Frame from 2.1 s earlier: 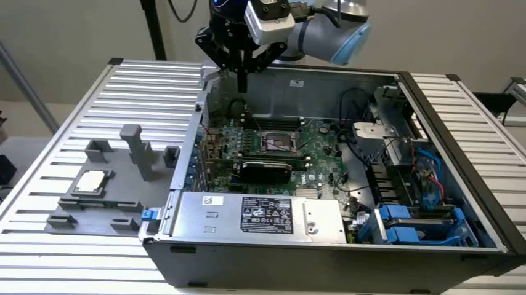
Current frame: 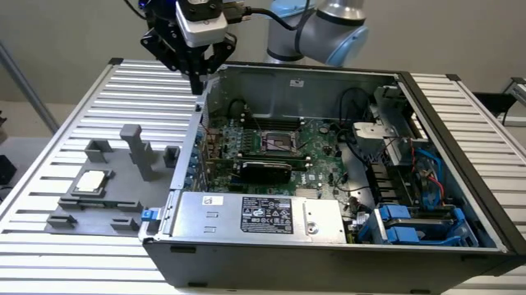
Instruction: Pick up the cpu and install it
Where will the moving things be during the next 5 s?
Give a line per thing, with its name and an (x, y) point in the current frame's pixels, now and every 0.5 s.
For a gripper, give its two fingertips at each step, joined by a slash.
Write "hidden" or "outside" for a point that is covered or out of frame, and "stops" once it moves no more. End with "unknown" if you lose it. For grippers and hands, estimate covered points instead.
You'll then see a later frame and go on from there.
gripper: (197, 93)/(197, 93) (183, 93)/(182, 93) (168, 94)/(167, 93) (153, 94)/(153, 94) (139, 95)/(139, 95) (125, 96)/(124, 96) (111, 98)/(111, 98) (97, 101)/(97, 101) (84, 103)/(83, 103) (71, 106)/(70, 106) (58, 108)/(57, 108)

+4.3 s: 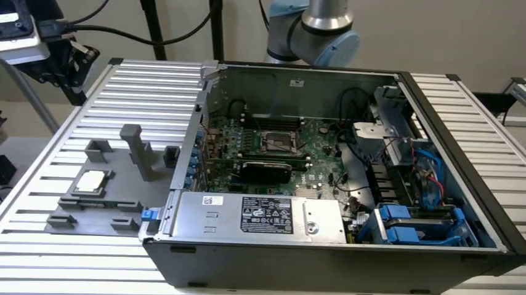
gripper: (76, 105)/(76, 105) (63, 108)/(63, 107) (53, 109)/(53, 109) (53, 109)/(53, 109) (53, 109)/(53, 108) (53, 109)/(53, 108) (60, 109)/(47, 108) (65, 109)/(41, 107) (69, 108)/(34, 105) (73, 110)/(32, 108) (74, 117)/(34, 114)

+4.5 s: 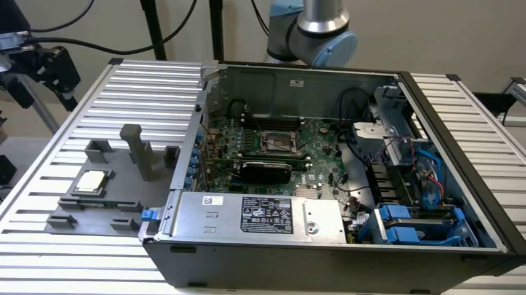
gripper: (73, 110)/(32, 108) (74, 117)/(34, 114) (76, 122)/(36, 120) (78, 128)/(38, 125) (80, 133)/(41, 130) (84, 137)/(45, 134) (88, 141)/(50, 139) (90, 146)/(53, 143) (93, 150)/(56, 147) (94, 154)/(57, 152) (95, 159)/(59, 157)

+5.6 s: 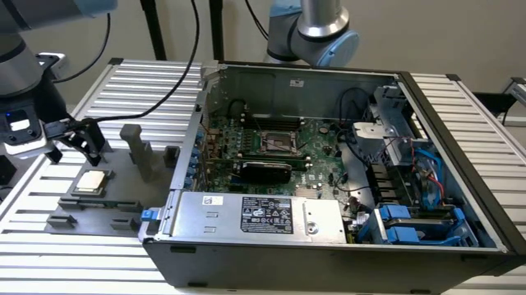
gripper: (97, 165)/(61, 163) (98, 169)/(62, 167) (100, 173)/(64, 170) (102, 176)/(67, 173) (103, 178)/(69, 176) (106, 179)/(73, 176) (108, 180)/(75, 177) stops

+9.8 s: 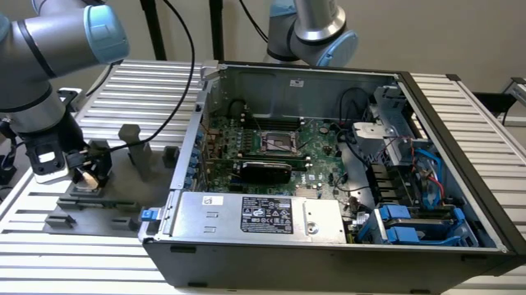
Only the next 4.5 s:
silver square CPU: (89, 180) (87, 178) (83, 173) (80, 168) (77, 162) (77, 163) (79, 166) (81, 170) (83, 173) (84, 175)
gripper: (103, 184)/(81, 182) (102, 182)/(79, 180) (97, 175)/(74, 174) (93, 168)/(69, 166) (92, 167)/(68, 165) (93, 169)/(70, 167) (95, 171)/(72, 170) (97, 174)/(74, 173) (99, 177)/(76, 176) (100, 180)/(78, 178)

